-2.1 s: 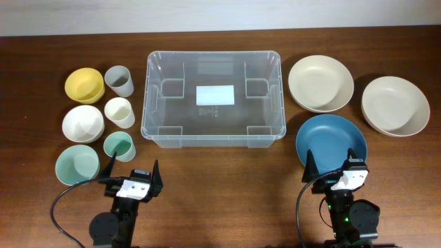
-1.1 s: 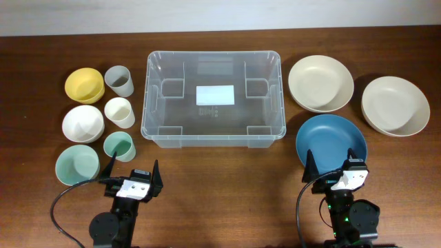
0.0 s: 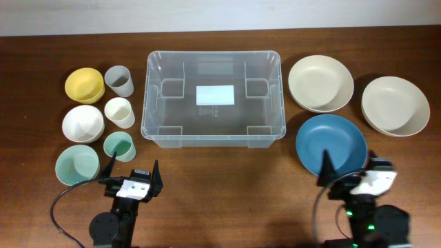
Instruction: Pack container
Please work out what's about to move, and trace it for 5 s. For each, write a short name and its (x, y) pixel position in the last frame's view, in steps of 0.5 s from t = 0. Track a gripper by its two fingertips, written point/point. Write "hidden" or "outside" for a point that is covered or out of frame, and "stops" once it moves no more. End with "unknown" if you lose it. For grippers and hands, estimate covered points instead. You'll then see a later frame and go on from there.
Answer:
blue plate: (331, 147) (331, 147) (331, 147) (331, 147) (331, 147) (331, 147) (331, 147) (327, 144) (326, 146) (355, 114) (311, 75)
robot's right gripper: (326, 150)/(367, 151) (326, 147)/(367, 155) (378, 153)/(403, 187) (355, 154)/(377, 184) (353, 150)/(376, 176) (342, 150)/(364, 173) (342, 148)/(361, 168) (347, 159)/(350, 162) (344, 171)/(344, 171) (370, 152)/(370, 152) (357, 97)/(357, 97)

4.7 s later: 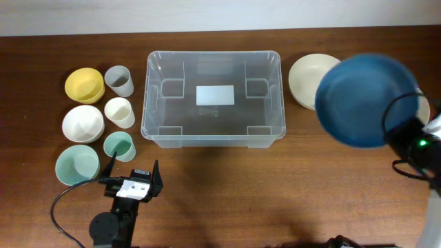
blue plate: (367, 101) (274, 59) (197, 83) (195, 95) (192, 103) (192, 105) (192, 105) (193, 106) stops
robot's right gripper: (390, 131)/(390, 131) (296, 79)/(296, 79) (227, 98)/(227, 98) (223, 110)/(223, 110) (221, 115)/(221, 115) (217, 116)/(222, 118) (216, 117)/(220, 119) (220, 120)/(228, 124) (240, 71)/(256, 79) (331, 59)/(350, 76) (327, 79)/(343, 97)

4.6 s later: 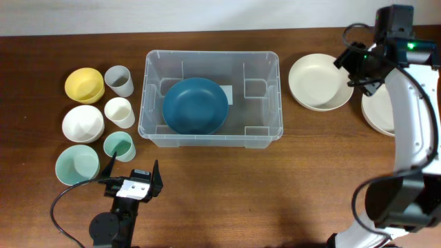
cream plate: (321, 82) (321, 82) (321, 82) (319, 81) (313, 78) (298, 50) (233, 50) (198, 78) (190, 96) (192, 99) (192, 100)
robot's right gripper: (338, 65)/(357, 83) (324, 83)/(339, 100) (319, 96)/(332, 113) (318, 104)/(326, 116) (323, 104)/(323, 104) (358, 52)/(358, 52) (259, 61)/(259, 61) (219, 92)/(219, 92) (221, 99)/(221, 99) (223, 101)/(223, 101) (223, 101)/(224, 101)

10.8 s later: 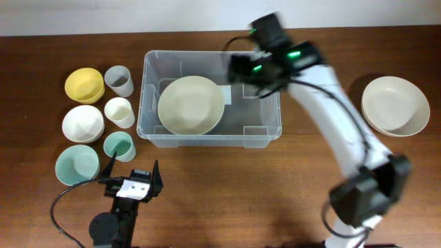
cream plate: (396, 106) (396, 106) (396, 106) (396, 106) (396, 106) (396, 106) (396, 106) (393, 103) (381, 88) (337, 39) (205, 72)
robot's right gripper: (234, 72)/(265, 79) (407, 80)/(431, 115) (409, 124)/(419, 158) (394, 124)/(406, 154) (390, 121)/(402, 150) (393, 126)/(400, 142) (393, 126)/(400, 141) (394, 133)/(395, 135) (393, 112)/(393, 112) (350, 55)/(350, 55) (236, 80)/(236, 80)

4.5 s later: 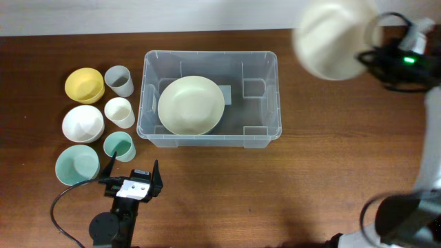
cream plate: (337, 39) (205, 72) (191, 95) (190, 100) (189, 104) stops
robot's right gripper: (350, 55)/(350, 55) (236, 80)/(236, 80) (220, 99)/(221, 99) (218, 103)/(221, 104) (214, 102)/(225, 105) (234, 83)/(245, 86) (328, 38)/(368, 53) (373, 116)/(414, 136) (392, 148)/(419, 178) (398, 150)/(423, 181) (398, 150)/(422, 180)

